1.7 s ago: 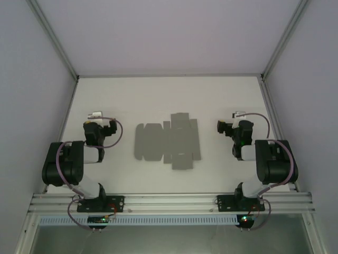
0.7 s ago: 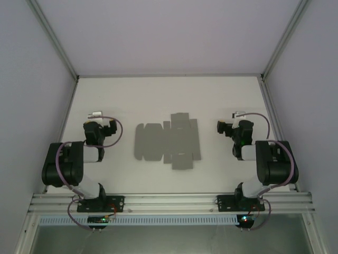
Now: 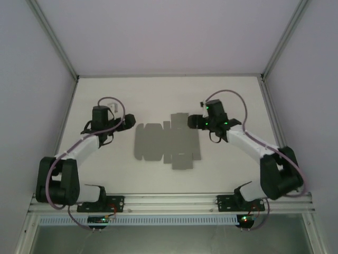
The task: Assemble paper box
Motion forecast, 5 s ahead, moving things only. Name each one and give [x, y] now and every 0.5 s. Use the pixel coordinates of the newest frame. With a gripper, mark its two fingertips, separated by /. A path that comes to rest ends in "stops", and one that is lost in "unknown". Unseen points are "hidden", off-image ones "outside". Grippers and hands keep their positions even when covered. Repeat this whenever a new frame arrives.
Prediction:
gray paper box: [169, 141] [169, 140] [169, 138] [170, 130] [171, 111] [168, 119] [165, 126] [164, 132] [163, 137] [164, 135] [164, 133]
robot's left gripper: [117, 120]/[132, 116] [132, 134]/[145, 130] [142, 132]/[147, 130] [146, 125]/[146, 125] [143, 106]/[143, 106] [141, 106]/[141, 106] [120, 125]/[134, 119] [129, 115]/[143, 109] [149, 104]/[157, 101] [158, 110]/[163, 107] [162, 107]/[162, 107]
robot's right gripper: [191, 118]/[204, 118] [183, 133]/[193, 134] [184, 131]/[193, 132] [189, 124]/[200, 125] [200, 119]/[208, 119] [201, 117]/[201, 117] [194, 121]/[194, 121] [185, 114]/[185, 114] [180, 114]/[180, 114] [181, 114]/[181, 114] [183, 115]/[183, 115]

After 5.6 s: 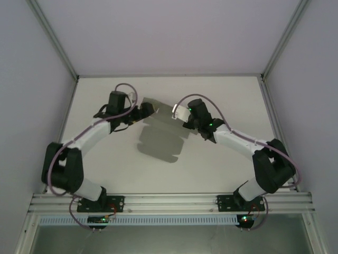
gray paper box: [165, 130] [164, 128] [164, 128] [162, 129] [162, 129] [163, 129] [168, 133] [170, 132] [172, 131] stops
robot's left gripper: [140, 114]/[153, 108] [123, 126]/[138, 119] [123, 124]/[138, 119] [141, 117]/[151, 116] [151, 117]/[152, 117] [144, 119]/[154, 118] [119, 117]/[134, 113] [120, 116]/[135, 111] [138, 118]/[148, 117] [144, 121]/[153, 122] [149, 116]/[157, 118]
robot's right gripper: [185, 110]/[185, 110] [186, 111]/[186, 111] [186, 112]/[186, 112] [185, 112]/[185, 112] [184, 113]/[184, 113] [186, 112]/[186, 112] [181, 112]/[181, 112] [178, 111]/[178, 111] stops

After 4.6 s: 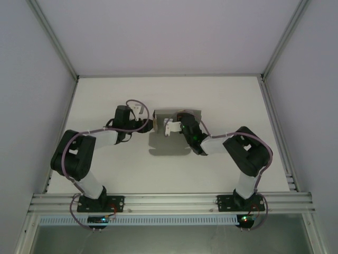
gray paper box: [173, 131] [172, 129] [171, 129] [170, 129] [169, 129] [167, 128] stops
robot's left gripper: [145, 119]/[153, 120] [150, 117]/[157, 119] [155, 116]/[157, 116] [154, 113]/[155, 113] [152, 112]/[156, 112] [152, 111]/[153, 111] [148, 110]/[148, 110] [150, 113]/[151, 113] stops
robot's right gripper: [180, 110]/[180, 110] [180, 110]/[180, 110] [180, 114]/[180, 114] [178, 113]/[178, 113] [179, 114]/[179, 114] [180, 119]/[184, 108] [191, 99]/[209, 89] [180, 109]/[196, 101] [174, 106]/[192, 100] [197, 118]/[216, 114] [192, 121]/[209, 118]

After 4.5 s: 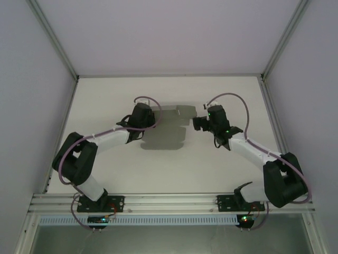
robot's right gripper: [197, 117]/[216, 114] [192, 121]/[209, 118] [180, 117]/[197, 112] [176, 114]/[194, 111] [196, 113]/[214, 109] [193, 113]/[201, 109] [175, 124]/[180, 118] [178, 111]/[179, 110] [184, 109]/[184, 108] [184, 112]/[185, 112] [181, 109]/[185, 108]

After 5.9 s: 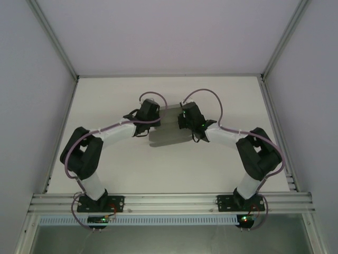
gray paper box: [170, 126] [172, 126] [174, 126] [180, 137] [183, 135] [180, 129] [174, 130] [169, 130] [167, 131] [171, 134] [177, 133]
robot's left gripper: [153, 115]/[154, 115] [150, 115]/[151, 115] [145, 114]/[162, 112] [129, 111]/[146, 108] [126, 119]/[143, 115] [153, 123]/[161, 122] [161, 121]/[163, 121] [158, 117]/[159, 117] [154, 118]/[156, 117] [149, 120]/[164, 118] [141, 113]/[157, 111]
robot's right gripper: [183, 113]/[184, 113] [182, 114]/[183, 114] [188, 113]/[188, 112] [182, 120]/[183, 119] [187, 116]/[187, 116] [193, 117]/[193, 117] [189, 118]/[189, 118] [187, 118]/[187, 118] [183, 119]/[184, 119] stops

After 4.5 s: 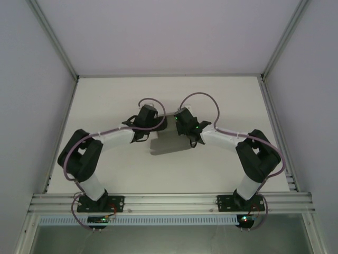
gray paper box: [171, 134] [177, 133] [183, 138] [175, 138] [171, 140] [171, 139] [172, 138] [171, 136] [170, 135] [170, 127] [171, 117]
robot's left gripper: [149, 120]/[163, 118] [141, 113]/[158, 111] [113, 121]/[130, 114] [105, 127]/[121, 118] [108, 127]/[124, 119] [122, 120]/[138, 116] [129, 116]/[145, 115] [138, 115]/[151, 120] [151, 119]/[155, 123] [152, 121]/[152, 121] [157, 107]/[157, 107]
robot's right gripper: [184, 121]/[185, 121] [183, 119]/[184, 119] [181, 125]/[181, 124] [163, 133]/[162, 132] [163, 132]/[157, 122] [177, 119]/[192, 103] [187, 141]/[193, 137] [192, 136]/[192, 136] [189, 123]/[189, 122] [190, 124]/[190, 124] [187, 104]/[187, 104]

